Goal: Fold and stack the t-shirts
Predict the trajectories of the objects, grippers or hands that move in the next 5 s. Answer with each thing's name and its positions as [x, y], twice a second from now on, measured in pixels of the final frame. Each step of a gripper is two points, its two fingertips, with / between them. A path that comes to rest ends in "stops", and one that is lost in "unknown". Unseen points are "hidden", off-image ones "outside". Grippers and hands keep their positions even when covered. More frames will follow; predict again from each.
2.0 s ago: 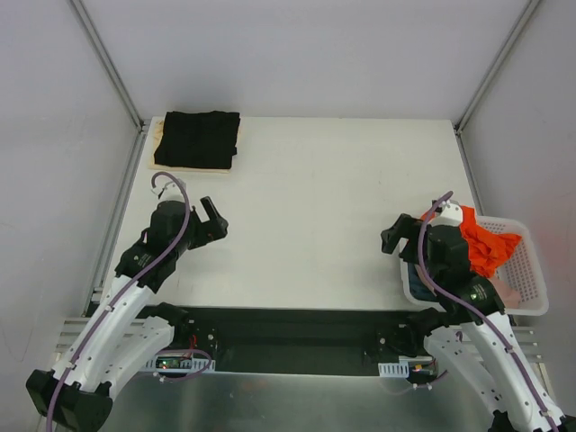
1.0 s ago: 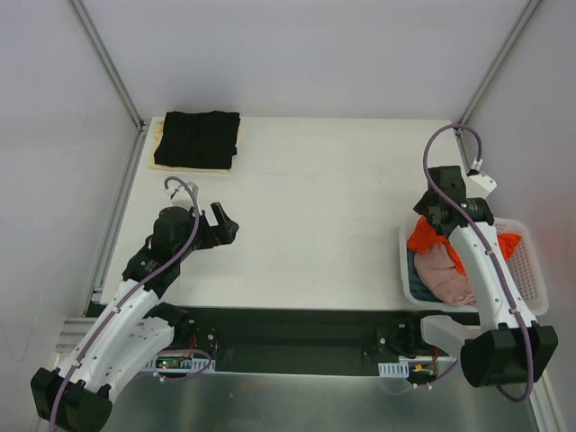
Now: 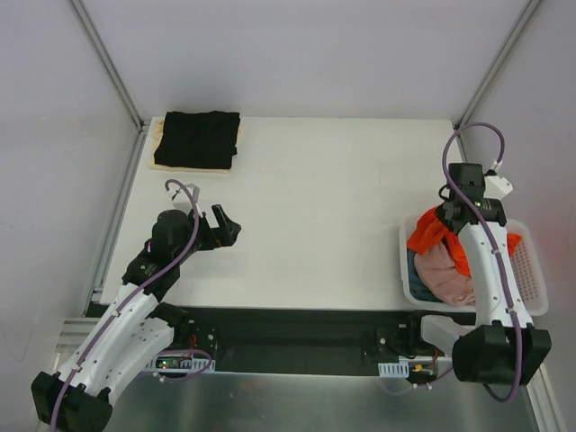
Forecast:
orange t-shirt: [464, 238] [459, 214] [373, 168] [265, 165] [298, 199] [303, 203] [303, 203] [303, 203] [302, 203] [296, 203] [295, 202]
robot's left gripper: [211, 228]/[239, 225] [211, 228]/[239, 225] [210, 228]/[238, 225] [199, 228]/[228, 222] [195, 234]/[224, 224] [178, 226]/[200, 206] [204, 212]/[213, 201] [212, 205]/[212, 204] [203, 197]/[204, 197] [197, 195]/[197, 195] [197, 195]/[197, 195]
robot's right gripper: [451, 220]/[451, 220] [453, 158]/[453, 158] [353, 87]/[353, 87] [296, 103]/[296, 103] [351, 190]/[382, 194] [332, 222]/[364, 219] [343, 239]/[375, 235] [337, 252]/[368, 245] [317, 263]/[346, 251] [309, 265]/[333, 257] [325, 260]/[325, 260]

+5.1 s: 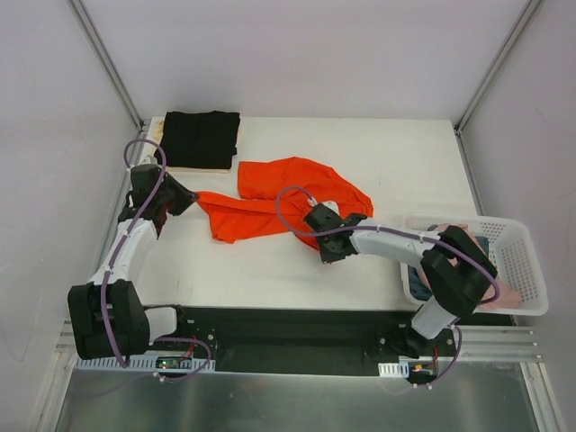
orange t-shirt: [294, 202] [280, 195] [282, 210] [281, 231] [283, 243] [286, 231] [288, 237] [288, 242] stops
robot's left gripper: [197, 195]/[197, 195] [181, 175]/[181, 174] [109, 161]/[110, 161] [106, 144]/[107, 144] [181, 164]/[182, 164] [197, 170]/[197, 170] [194, 182]/[195, 182] [192, 195]/[192, 195] [185, 205]/[186, 205] [171, 214]/[194, 193] [175, 231]/[198, 211]
robot's right gripper: [329, 258]/[329, 258] [368, 204]/[368, 204] [444, 170]/[444, 170] [472, 117]/[472, 117] [376, 137]/[376, 137] [353, 155]/[353, 155] [366, 176]/[366, 176] [367, 203]/[367, 203] [359, 236]/[362, 236] [341, 238]/[372, 235] [304, 243]/[333, 238]

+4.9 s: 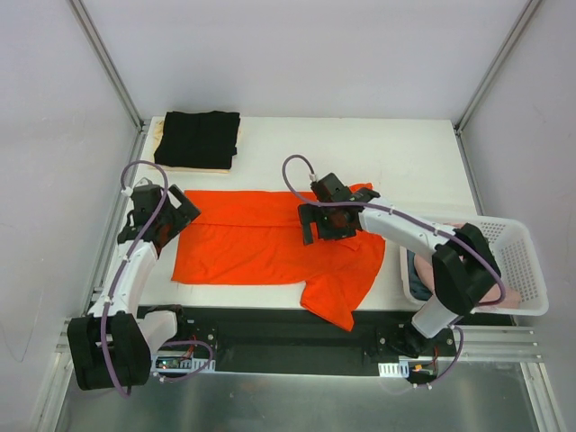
robot's right gripper: [306, 242]/[334, 238] [304, 241]/[331, 240] [311, 238]/[324, 238] [319, 237]/[322, 237] [314, 237]/[314, 237] [300, 241]/[302, 241] [312, 241]/[327, 241] [333, 250]/[343, 252] [331, 251]/[340, 253] [337, 252]/[339, 253] [344, 254]/[346, 254]

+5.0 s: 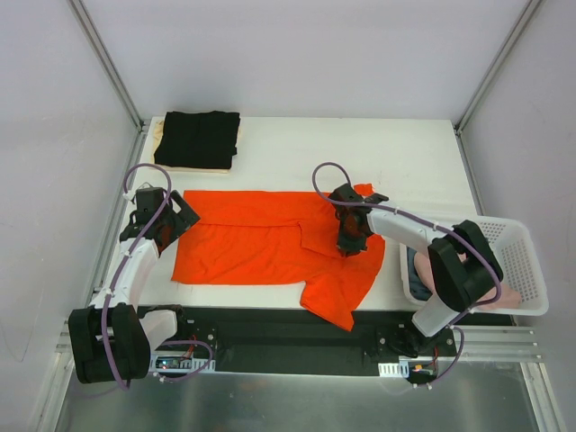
robot's left gripper: [172, 237]/[196, 217] [172, 237]/[196, 217] [172, 236]/[196, 217] [192, 215]/[214, 196] [201, 208]/[221, 190] [201, 208]/[220, 189] [194, 210]/[215, 189] [177, 284]/[195, 256] [174, 298]/[183, 280] [174, 291]/[182, 276] [176, 286]/[182, 273]
robot's right gripper: [344, 254]/[346, 254] [343, 263]/[346, 263] [341, 262]/[365, 266] [331, 193]/[359, 199] [342, 192]/[366, 203] [347, 181]/[368, 198] [349, 183]/[373, 196] [350, 230]/[379, 236] [359, 229]/[388, 236] stops

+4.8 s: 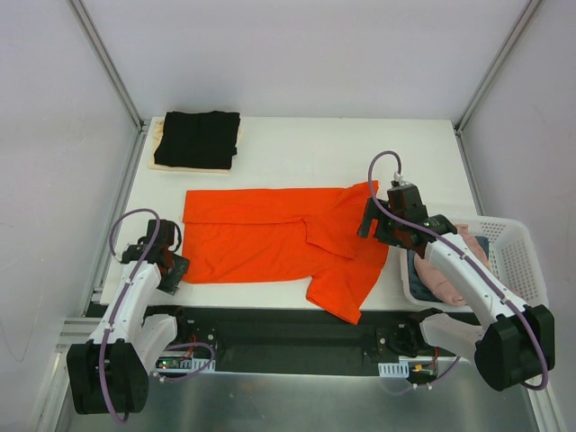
orange t-shirt: [292, 240] [292, 240] [292, 240] [292, 240] [292, 240] [292, 240] [292, 240] [291, 237] [287, 229] [287, 223] [287, 219]
robot's left gripper: [175, 287]/[182, 273] [176, 285]/[182, 274] [178, 282]/[181, 278] [179, 274]/[179, 273] [179, 274]/[180, 273] [180, 273]/[181, 272] [180, 273]/[181, 272] [181, 270]/[182, 269] [180, 254]/[180, 254] [180, 236]/[181, 235] [180, 223]/[180, 222]
robot's right gripper: [360, 232]/[389, 239] [359, 233]/[388, 240] [358, 235]/[387, 243] [353, 244]/[384, 247] [336, 315]/[363, 302] [340, 327]/[364, 320] [348, 321]/[353, 320] [351, 302]/[351, 302] [348, 251]/[348, 251] [354, 219]/[354, 219] [357, 201]/[357, 201]

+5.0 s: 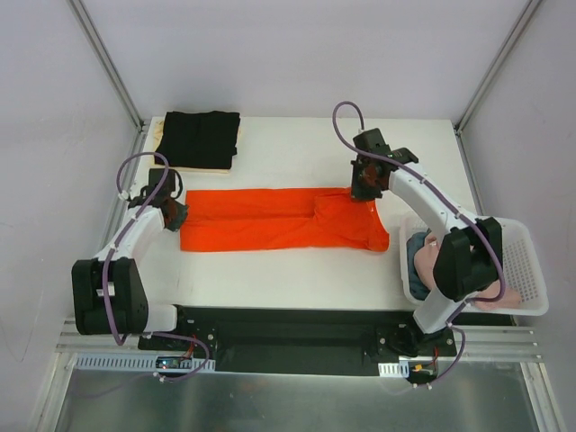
orange t-shirt: [287, 219] [287, 218] [287, 217] [287, 221] [288, 227] [300, 230] [303, 231] [306, 229] [318, 215] [322, 208] [322, 208]
robot's left gripper: [180, 220]/[181, 220] [175, 223]/[192, 199] [193, 207]/[212, 183] [230, 220]/[251, 201] [243, 256]/[266, 238] [291, 284]/[317, 272] [263, 253]/[291, 243] [224, 261]/[251, 247] [227, 262]/[255, 248] [245, 262]/[271, 250] [265, 276]/[283, 270]
robot's right gripper: [356, 200]/[356, 200] [349, 184]/[359, 184] [339, 209]/[368, 212] [323, 222]/[348, 231] [331, 191]/[354, 204] [328, 160]/[346, 174] [314, 209]/[341, 210] [302, 237]/[329, 237] [318, 197]/[344, 200] [320, 225]/[348, 223] [329, 288]/[355, 287]

